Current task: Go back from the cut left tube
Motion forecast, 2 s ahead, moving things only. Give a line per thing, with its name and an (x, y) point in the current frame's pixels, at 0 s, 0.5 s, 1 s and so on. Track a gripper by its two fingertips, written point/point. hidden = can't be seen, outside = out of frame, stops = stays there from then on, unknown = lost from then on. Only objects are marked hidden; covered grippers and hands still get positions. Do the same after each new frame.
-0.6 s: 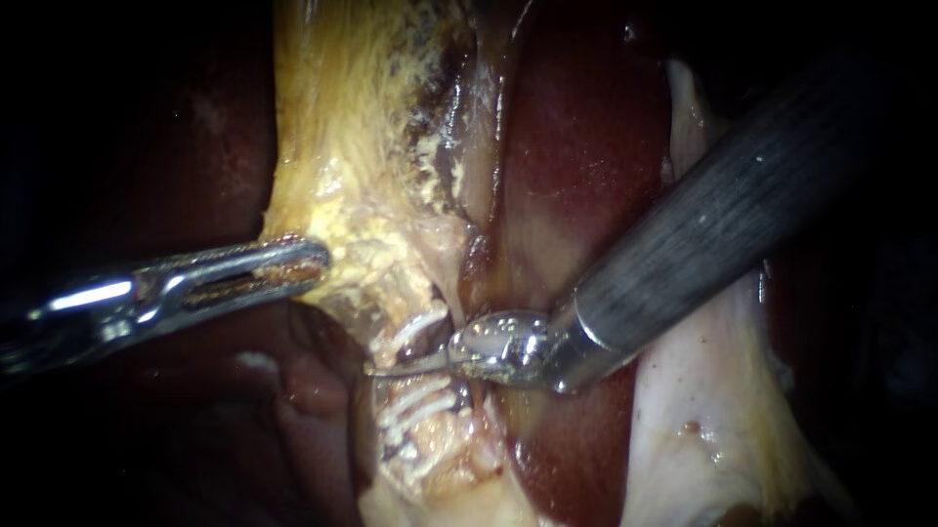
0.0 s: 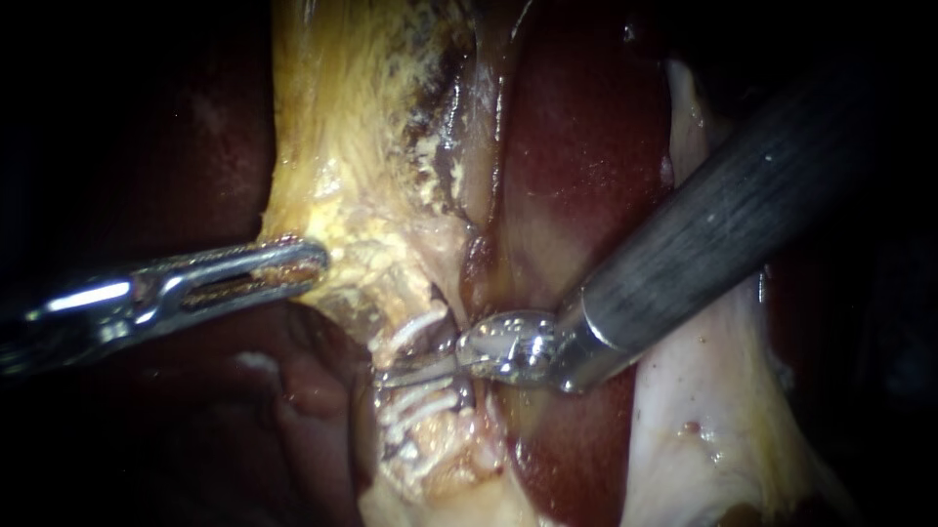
right gripper: (375, 370)/(375, 386) (394, 353)/(385, 403) (430, 369)/(439, 441) (506, 306)/(524, 382) (550, 250)/(563, 331)

